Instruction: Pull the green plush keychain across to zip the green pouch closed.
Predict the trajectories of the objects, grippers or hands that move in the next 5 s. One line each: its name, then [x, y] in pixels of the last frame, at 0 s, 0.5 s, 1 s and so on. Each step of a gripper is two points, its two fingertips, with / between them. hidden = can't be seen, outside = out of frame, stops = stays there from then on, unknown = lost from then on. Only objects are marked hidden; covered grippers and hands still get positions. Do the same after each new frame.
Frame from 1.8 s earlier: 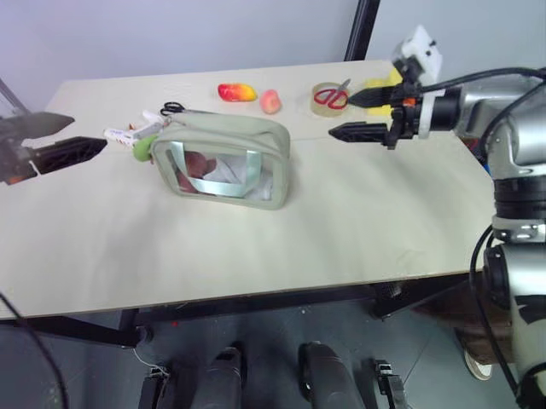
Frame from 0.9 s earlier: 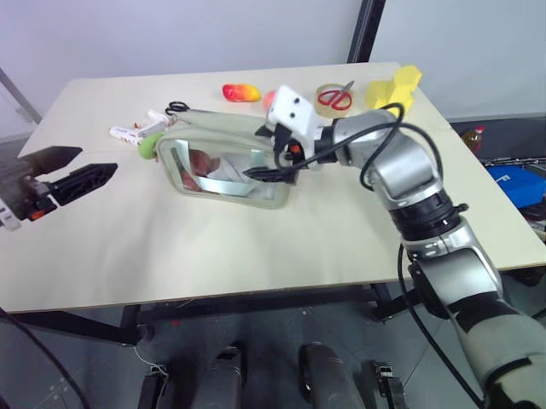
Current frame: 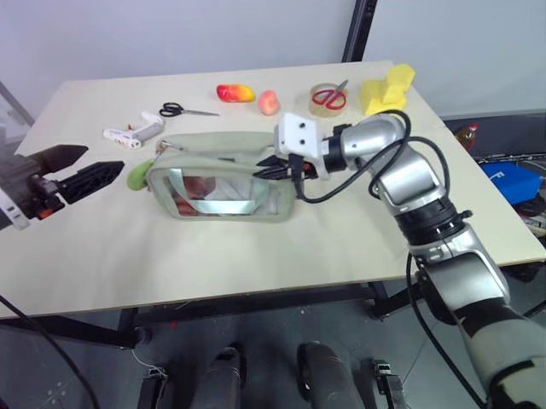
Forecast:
green plush keychain: [142, 175] [144, 173] [143, 173] [139, 171] [139, 170] [141, 170] [153, 164] [181, 149] [176, 137] [184, 148] [184, 145]
left gripper: [89, 148]/[125, 164] [59, 170]/[94, 182] [82, 177]/[114, 189] [125, 175]/[138, 182] [139, 174]/[141, 176] [142, 174]/[143, 176] [153, 168]/[154, 171] [178, 155]/[180, 158] [165, 126]/[195, 164] [130, 159]/[155, 189] [155, 177]/[157, 179]
right gripper: [255, 164]/[252, 175] [264, 169]/[263, 187] [264, 180]/[264, 191] [261, 186]/[260, 190] [263, 179]/[262, 186] [270, 166]/[268, 178] [273, 163]/[268, 174] [270, 165]/[265, 175] [269, 166]/[264, 176] stops

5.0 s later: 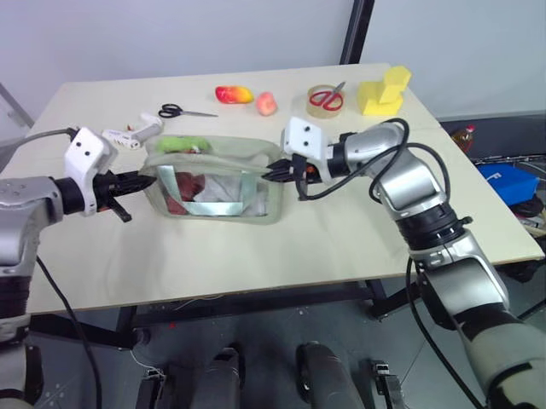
green zip pouch: [213, 179] [215, 178] [216, 178] [218, 179] [224, 178] [228, 177] [223, 176] [222, 178] [225, 187] [227, 195] [227, 195]
green plush keychain: [184, 145] [185, 147] [185, 148] [184, 150] [197, 139] [212, 123] [208, 131] [214, 138] [206, 157] [203, 169] [205, 168]
left gripper: [155, 177]/[157, 179] [157, 181]/[158, 184] [158, 183]/[160, 185] [161, 183]/[162, 185] [166, 182]/[167, 184] [170, 180]/[171, 183] [166, 181]/[167, 183] [166, 186]/[167, 188] [169, 206]/[170, 209] [170, 215]/[171, 219] [170, 211]/[171, 215]
right gripper: [265, 167]/[260, 176] [240, 118]/[237, 156] [204, 123]/[200, 167] [190, 143]/[184, 167] [209, 135]/[202, 148] [229, 121]/[223, 135] [220, 115]/[208, 133] [204, 120]/[193, 140] [204, 117]/[198, 142] [211, 127]/[210, 153] [207, 151]/[211, 175]

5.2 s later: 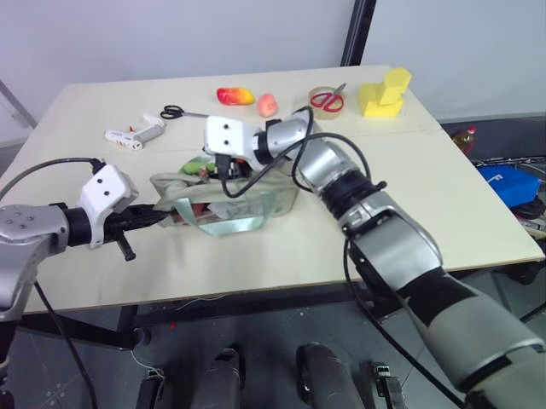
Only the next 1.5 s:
green zip pouch: [227, 195] [223, 189] [219, 181] [215, 174]
green plush keychain: [204, 168] [236, 159] [277, 148] [317, 138]
left gripper: [170, 210]/[171, 214] [166, 203]/[167, 206] [162, 194]/[163, 197] [158, 185]/[160, 187]
right gripper: [202, 153]/[207, 174] [234, 153]/[237, 165] [275, 146]/[276, 155] [315, 140]/[314, 144]

